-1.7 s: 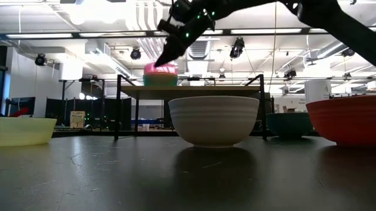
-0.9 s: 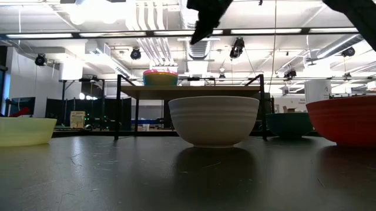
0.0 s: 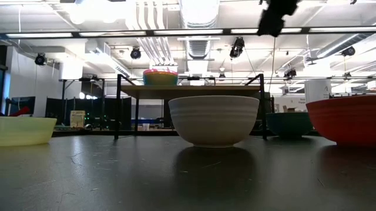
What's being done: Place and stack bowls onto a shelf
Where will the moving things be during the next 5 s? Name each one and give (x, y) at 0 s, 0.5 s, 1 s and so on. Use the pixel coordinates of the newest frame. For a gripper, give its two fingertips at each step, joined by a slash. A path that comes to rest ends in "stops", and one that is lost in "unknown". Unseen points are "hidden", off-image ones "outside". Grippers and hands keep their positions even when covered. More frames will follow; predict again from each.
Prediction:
yellow plastic bowl: (16, 131) (16, 131) (16, 131) (16, 131) (15, 131) (16, 124) (89, 61) (156, 0) hidden hidden hidden
left gripper: outside outside (0, 100)/(0, 97) (2, 121)/(6, 118) (10, 130)/(15, 127) (20, 121)/(24, 119) (46, 88)/(48, 86) outside outside outside outside
right gripper: (260, 35)/(276, 38) (284, 64)/(304, 60) (274, 49)/(298, 49) (270, 40)/(294, 42) (271, 41)/(295, 43) (271, 41)/(295, 43) (268, 30)/(283, 31) (264, 15)/(268, 13) outside outside outside

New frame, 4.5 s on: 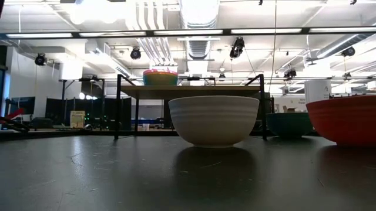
yellow plastic bowl: hidden hidden hidden hidden hidden hidden (215, 5) (198, 21) (176, 42) (159, 61) (160, 74)
right gripper: outside outside outside outside outside outside (210, 12)/(209, 9) (193, 27)/(192, 24) (172, 46)/(171, 44) (156, 60)/(155, 58) (159, 54)/(157, 51)

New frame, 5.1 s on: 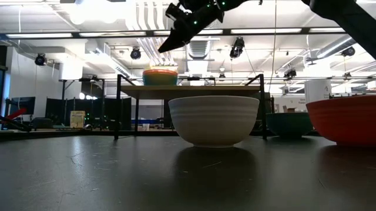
left gripper: outside outside outside outside outside (134, 9)/(139, 8) (132, 10)/(139, 10) (129, 13)/(133, 14) (113, 22)/(117, 19) (94, 30)/(98, 27) (91, 29)/(96, 28)
right gripper: (160, 53)/(158, 50) (199, 46)/(200, 43) (238, 55)/(240, 52) (256, 72)/(258, 70) (274, 89)/(276, 88) (285, 103)/(287, 103) (287, 106)/(291, 105) (289, 104)/(299, 102) (287, 111)/(299, 110) (284, 116)/(297, 114) (282, 116)/(293, 115)

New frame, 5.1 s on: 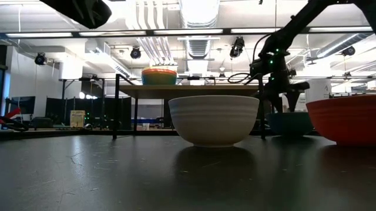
teal ribbed bowl: (290, 125) (290, 125) (289, 125) (288, 124) (278, 124) (276, 117) (271, 110) (263, 91) (241, 54) (233, 60) (225, 67)
left gripper: (91, 29)/(96, 28) (93, 29)/(98, 28) (93, 29)/(98, 28) (93, 29)/(98, 28) (92, 28)/(96, 27) (91, 27)/(95, 26) (92, 27)/(96, 26) (92, 26)/(96, 25) (93, 25)/(96, 24) (96, 24)/(99, 23) (100, 23)/(103, 23)
right gripper: (281, 117)/(292, 115) (284, 117)/(294, 116) (286, 120)/(295, 119) (291, 121)/(294, 121) (294, 118)/(296, 118) (292, 110)/(294, 109) (288, 103)/(290, 103) (280, 83)/(282, 83) (257, 52)/(260, 53) (248, 59)/(251, 59) (240, 66)/(242, 66)

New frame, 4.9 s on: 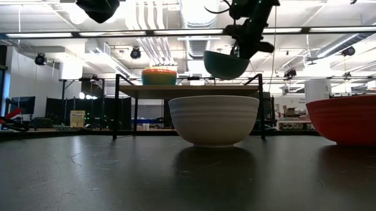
teal ribbed bowl: (226, 66) (221, 72) (220, 73) (217, 74) stops
white ribbed bowl: (214, 121) (214, 121) (214, 121) (214, 121) (214, 121) (214, 121) (214, 121) (214, 121) (214, 121) (209, 116) (202, 110)
left gripper: (99, 23)/(102, 23) (104, 24)/(107, 23) (106, 24)/(109, 23) (106, 24)/(109, 23) (121, 26)/(124, 24) (145, 44)/(152, 40) (150, 81)/(161, 77) (169, 98)/(181, 93) (177, 111)/(189, 104) (177, 112)/(186, 106) (176, 108)/(180, 104)
right gripper: (241, 64)/(243, 64) (237, 72)/(239, 73) (236, 73)/(238, 74) (233, 72)/(237, 71) (230, 64)/(235, 64) (232, 48)/(237, 50) (240, 30)/(244, 32) (251, 21)/(254, 23) (262, 28)/(266, 30) (266, 32)/(270, 34) (269, 35)/(273, 36)

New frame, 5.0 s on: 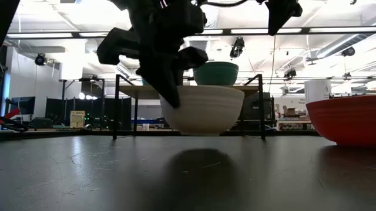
white ribbed bowl: (202, 110) (205, 74) (209, 37) (210, 48) (210, 60) stops
left gripper: (176, 108)/(180, 104) (184, 77)/(187, 73) (205, 42)/(206, 39) (208, 52)/(209, 49) (209, 58)/(210, 55) (209, 47)/(211, 43) (208, 36)/(210, 33) (197, 32)/(200, 30) (183, 31)/(187, 30) (181, 32)/(184, 31) (178, 33)/(182, 33)
right gripper: (269, 35)/(273, 36) (277, 40)/(281, 42) (287, 53)/(291, 54) (288, 56)/(292, 57) (288, 56)/(292, 57) (291, 55)/(295, 57) (306, 56)/(309, 58) (331, 65)/(336, 66) (354, 76)/(360, 76) (357, 81)/(365, 80) (361, 85)/(369, 84)

